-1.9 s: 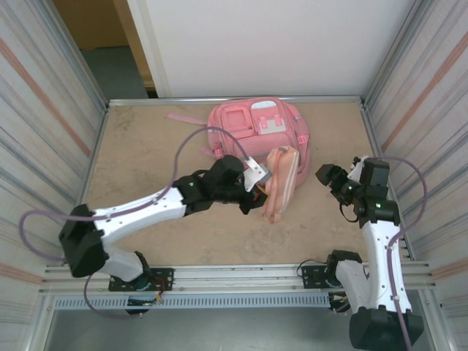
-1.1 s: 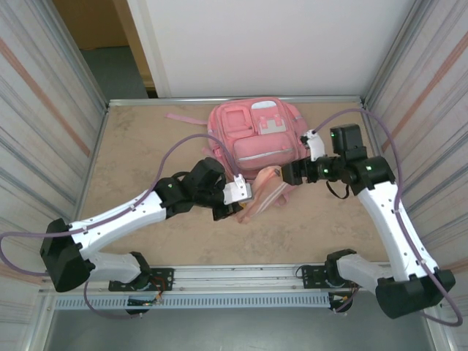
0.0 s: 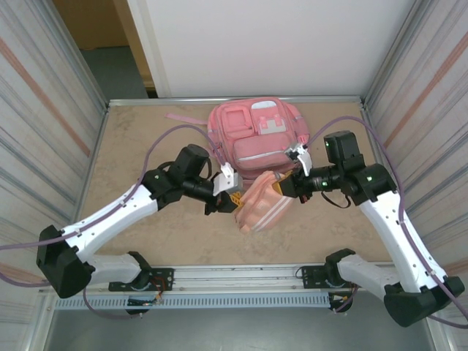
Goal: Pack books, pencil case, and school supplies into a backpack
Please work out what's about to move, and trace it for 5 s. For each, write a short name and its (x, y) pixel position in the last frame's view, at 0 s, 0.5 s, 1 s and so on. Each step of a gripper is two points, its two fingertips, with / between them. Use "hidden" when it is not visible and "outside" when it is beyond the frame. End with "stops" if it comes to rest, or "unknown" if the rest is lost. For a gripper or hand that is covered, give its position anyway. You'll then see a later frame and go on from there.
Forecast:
peach pencil case: (265, 202) (259, 216) (257, 214) (255, 212) (256, 212) (256, 211) (254, 214) (291, 179) (317, 167) (315, 170) (305, 174)
robot's left gripper: (244, 201)/(244, 204) (261, 205)/(257, 217) (262, 212)/(262, 213) (260, 212)/(260, 213) (257, 204)/(257, 206) (249, 201)/(249, 203) (244, 197)/(241, 206) (244, 183)/(245, 198) (258, 162)/(262, 175) (261, 164)/(262, 171) (263, 160)/(263, 160)
robot's right gripper: (273, 186)/(274, 186) (271, 196)/(271, 196) (267, 196)/(267, 194) (258, 206)/(261, 193) (256, 194)/(256, 193) (254, 193)/(254, 192) (261, 204)/(261, 203) (295, 169)/(296, 168) (330, 156)/(330, 157) (329, 158)/(330, 159) (327, 162)/(328, 163)

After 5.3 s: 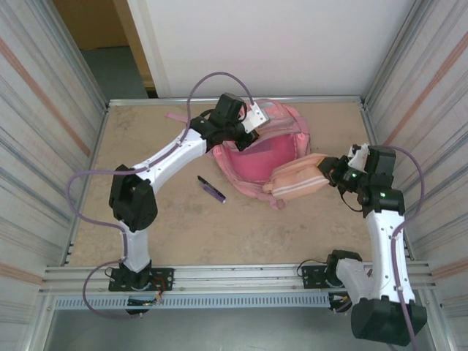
pink backpack: (261, 149) (261, 157) (261, 159) (260, 158) (257, 157) (256, 157) (255, 157) (256, 157) (261, 162) stops
peach pencil case: (298, 177) (266, 170) (266, 159) (264, 159) (262, 159) (261, 160) (259, 161) (258, 162) (262, 165) (262, 159) (262, 148)
robot's left gripper: (260, 132)/(260, 132) (261, 136)/(261, 136) (260, 138)/(261, 138) (258, 137)/(259, 137) (257, 137)/(257, 138) (257, 138)/(257, 138) (257, 140)/(257, 141) (256, 141)/(256, 142) (260, 137)/(261, 137) (264, 139)/(265, 140) (266, 138)/(266, 138)
robot's right gripper: (316, 164)/(317, 165) (281, 157)/(282, 158) (281, 144)/(284, 152) (279, 148)/(289, 153) (276, 151)/(283, 154) (278, 154)/(292, 156) (272, 170)/(282, 171) (268, 176)/(281, 175) (262, 187)/(274, 182) (259, 177)/(268, 175) (252, 158)/(261, 156)

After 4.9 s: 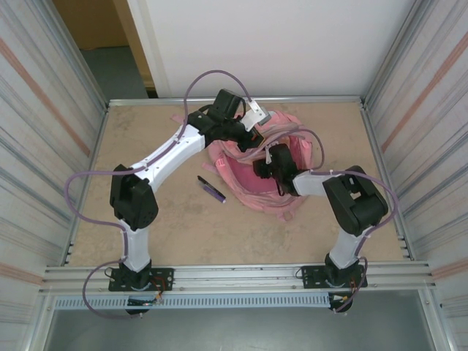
pink backpack: (261, 160) (259, 157) (259, 156) (258, 155) (259, 154) (258, 151) (258, 146) (265, 145) (269, 145) stops
robot's left gripper: (266, 139)/(266, 139) (266, 135)/(266, 135) (265, 137)/(267, 139) (228, 135)/(237, 135) (214, 153)/(223, 150) (223, 154)/(223, 154) (231, 160)/(232, 160) (240, 164)/(240, 164) (246, 168)/(246, 168) stops
robot's right gripper: (256, 163)/(264, 161) (248, 156)/(258, 154) (264, 168)/(275, 165) (283, 180)/(298, 174) (265, 193)/(280, 188) (270, 188)/(283, 186) (279, 164)/(295, 165) (260, 187)/(275, 174) (246, 187)/(251, 171) (244, 178)/(246, 170) (255, 174)/(256, 174)

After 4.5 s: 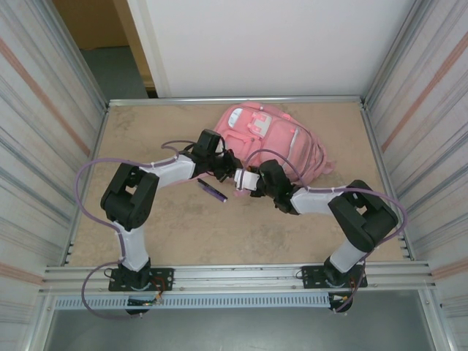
robot's right gripper: (245, 178)/(247, 171) (256, 174)/(257, 173) (263, 176)/(264, 175) (254, 174)/(263, 173) (251, 182)/(260, 186) (248, 177)/(255, 181) (248, 182)/(252, 184) (244, 180)/(248, 181) (243, 185)/(249, 188) (245, 180)/(249, 182) (247, 181)/(248, 181)

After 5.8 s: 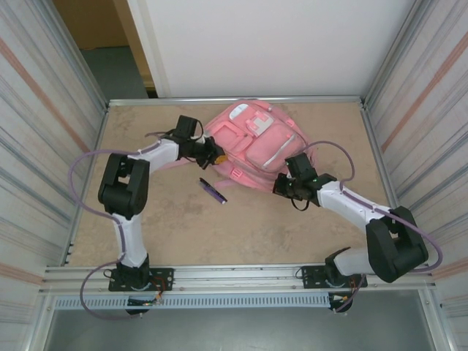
pink backpack: (260, 146) (260, 148) (260, 150) (260, 151) (261, 151) (263, 151) (263, 151) (264, 151) (270, 149) (276, 146) (272, 149)
robot's left gripper: (228, 156)/(228, 156) (217, 142)/(221, 137) (229, 169)/(236, 163) (236, 168)/(237, 168) (231, 145)/(234, 143) (214, 161)/(223, 156) (220, 168)/(228, 161) (228, 164)/(228, 164) (234, 155)/(234, 155) (235, 147)/(235, 147) (231, 149)/(231, 149)
robot's right gripper: (276, 188)/(276, 188) (261, 188)/(261, 188) (245, 185)/(245, 185) (253, 187)/(253, 187) (276, 178)/(276, 178) (247, 184)/(247, 184) (235, 187)/(235, 187) (237, 186)/(237, 186) (274, 183)/(274, 183) (284, 178)/(284, 178) (301, 177)/(301, 177)

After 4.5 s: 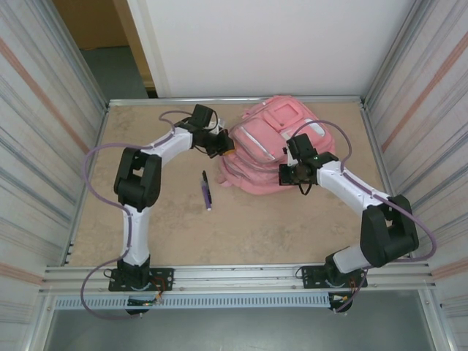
pink backpack: (276, 146) (272, 149) (267, 150) (265, 150) (265, 150) (268, 150) (268, 150) (267, 152) (269, 152) (272, 152) (273, 152)
robot's left gripper: (235, 147)/(236, 147) (231, 149)/(231, 149) (221, 150)/(224, 148) (223, 143)/(228, 139) (229, 153)/(236, 148) (241, 149)/(241, 149) (241, 151)/(241, 151) (240, 152)/(240, 152) (242, 154)/(242, 154) (248, 153)/(248, 152) (249, 152)/(250, 152)
robot's right gripper: (284, 178)/(284, 178) (301, 177)/(301, 177) (314, 181)/(320, 182) (308, 159)/(334, 162) (299, 165)/(322, 169) (275, 176)/(295, 173) (262, 181)/(276, 172) (261, 185)/(268, 179) (261, 184)/(268, 178) (268, 182)/(278, 174) (269, 180)/(272, 178)

